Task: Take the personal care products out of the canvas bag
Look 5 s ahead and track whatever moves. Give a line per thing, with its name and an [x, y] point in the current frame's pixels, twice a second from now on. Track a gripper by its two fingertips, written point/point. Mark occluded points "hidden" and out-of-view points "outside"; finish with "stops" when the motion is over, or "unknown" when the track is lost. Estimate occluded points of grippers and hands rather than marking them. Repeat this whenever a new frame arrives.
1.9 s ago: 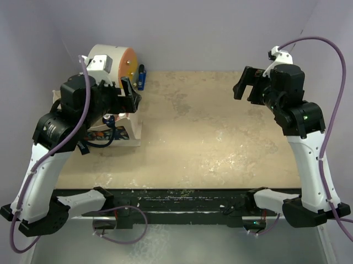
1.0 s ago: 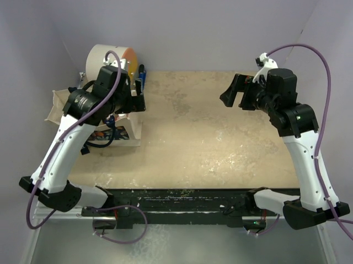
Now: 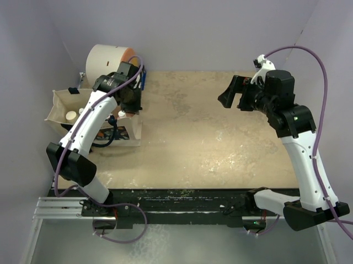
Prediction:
canvas bag: [96, 118] [105, 119] [137, 130] [143, 131] stops
pink pump bottle: [125, 123] [133, 124] [164, 137] [169, 139] stops
orange bottle with blue top: [111, 125] hidden [150, 137] [154, 139] stops
amber bottle with white cap: [86, 119] [94, 121] hidden [131, 134] hidden hidden [131, 134] stops
pale green bottle with cream cap: [74, 122] [83, 123] hidden hidden hidden hidden [119, 134] stops
robot's left gripper: [139, 113]/[139, 113] [153, 120]/[153, 120] [184, 128]/[184, 128] [177, 120]/[193, 122] [133, 136]/[154, 130] [131, 148]/[149, 135] [135, 163]/[145, 155] [138, 169]/[146, 162] [140, 170]/[150, 165] [137, 165]/[151, 158] [133, 163]/[149, 152]
robot's right gripper: [220, 97]/[239, 99] [219, 100]/[239, 102] [220, 102]/[239, 104] [211, 104]/[229, 104] [179, 122]/[195, 119] [174, 130]/[190, 126] [180, 149]/[196, 144] [182, 153]/[198, 149] [174, 130]/[192, 121] [161, 143]/[170, 137] [164, 154]/[171, 151]

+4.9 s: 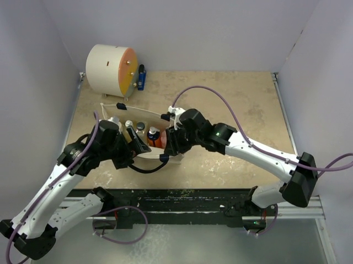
pink pump bottle: [170, 140] [170, 140] [170, 140] [170, 140] [170, 140] [169, 138] [170, 130] [171, 122] [206, 107] [224, 115] [220, 108]
robot's left gripper: [134, 160]/[150, 149] [135, 171]/[151, 163] [135, 169]/[153, 164] [134, 160]/[151, 155] [133, 157]/[151, 152] [131, 157]/[149, 151] [126, 159]/[145, 154] [125, 160]/[143, 154] [124, 160]/[143, 154] [124, 161]/[142, 153] [122, 164]/[141, 154]
robot's right gripper: [165, 153]/[171, 149] [168, 144]/[175, 141] [164, 137]/[176, 132] [164, 134]/[172, 130] [164, 131]/[170, 128] [163, 128]/[169, 125] [162, 118]/[168, 115] [166, 109]/[173, 107] [195, 88]/[202, 87] [224, 101]/[231, 101] [221, 94]/[227, 94]

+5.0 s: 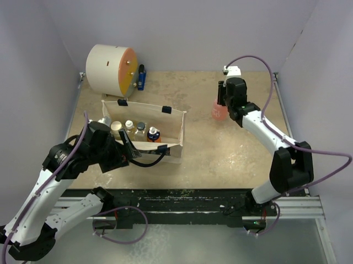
orange bottle with blue top: [154, 139] [154, 139] [154, 139] [154, 139] [154, 139] [154, 139] [154, 139] [154, 139] [155, 139] [156, 136] [158, 129]
robot's left gripper: [122, 164]/[140, 154] [127, 158]/[147, 148] [125, 154]/[142, 143] [127, 155]/[138, 146] [135, 155]/[138, 152] [136, 157]/[137, 156] [136, 158]/[137, 157] [136, 158]/[137, 157] [136, 158]/[136, 157] [133, 159]/[138, 156] [128, 163]/[144, 153]
robot's right gripper: [219, 95]/[225, 94] [215, 101]/[220, 100] [210, 101]/[227, 99] [175, 114]/[189, 105] [147, 137]/[156, 127] [148, 138]/[157, 129] [147, 138]/[155, 130] [146, 134]/[152, 129] [147, 135]/[152, 129] [151, 134]/[155, 130] [153, 116]/[158, 113]

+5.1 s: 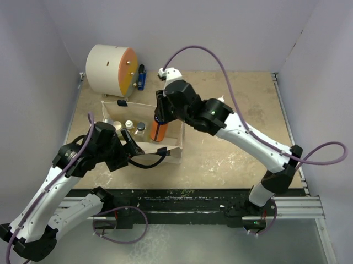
orange bottle with blue top: [159, 127] [200, 120] [234, 130] [234, 111] [232, 114] stops
robot's left gripper: [127, 163]/[143, 152] [126, 163]/[141, 153] [124, 166]/[139, 155] [119, 170]/[136, 157] [119, 168]/[137, 156] [122, 164]/[140, 151] [123, 159]/[136, 146] [127, 158]/[130, 155] [134, 159]/[134, 159] stops
robot's right gripper: [157, 111]/[162, 109] [204, 98]/[210, 97] [237, 114]/[242, 115] [237, 98]/[242, 99] [231, 102]/[236, 102] [228, 101]/[242, 102] [225, 107]/[239, 108] [178, 121]/[190, 117] [138, 136]/[152, 131] [133, 133]/[151, 131] [137, 132]/[149, 130]

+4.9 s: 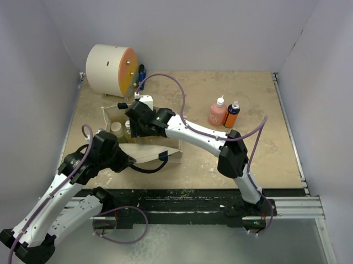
clear bottle with dark cap: [141, 135] [141, 135] [141, 135] [144, 133] [178, 103] [220, 123] [239, 127] [245, 118] [243, 117] [245, 119] [245, 119]
robot's left gripper: [135, 161]/[135, 161] [135, 161]/[135, 161] [136, 160]/[136, 160] [136, 160]/[136, 160] [134, 157]/[136, 156] [125, 161]/[138, 151] [119, 159]/[136, 147] [118, 159]/[136, 147] [116, 160]/[135, 148] [114, 161]/[133, 150] [110, 160]/[128, 147]
robot's right gripper: [136, 132]/[148, 131] [143, 130]/[153, 128] [143, 135]/[153, 131] [142, 131]/[151, 127] [183, 92]/[192, 92] [227, 121]/[238, 121] [241, 122]/[251, 125] [245, 112]/[254, 115] [242, 112]/[251, 113] [241, 107]/[257, 110] [226, 112]/[242, 114]

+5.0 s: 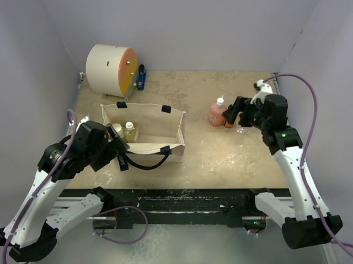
amber bottle with white cap: [131, 134] [131, 134] [131, 134] [131, 134] [131, 134] [131, 134] [133, 131] [160, 115] [214, 106] [243, 124] [256, 124]
robot's left gripper: [110, 160]/[128, 146] [115, 162]/[126, 153] [119, 162]/[122, 158] [122, 160]/[123, 160] [122, 161]/[123, 160] [123, 160]/[124, 159] [124, 161]/[128, 158] [117, 159]/[133, 150] [110, 155]/[127, 144] [106, 156]/[124, 144] [101, 154]/[122, 145]
robot's right gripper: [223, 113]/[238, 114] [156, 125]/[169, 119] [126, 137]/[142, 131] [126, 133]/[141, 131] [129, 133]/[141, 130] [133, 135]/[146, 130] [133, 134]/[142, 129] [142, 105]/[153, 102] [222, 95]/[235, 93] [244, 121]/[255, 123] [257, 118]/[268, 121]

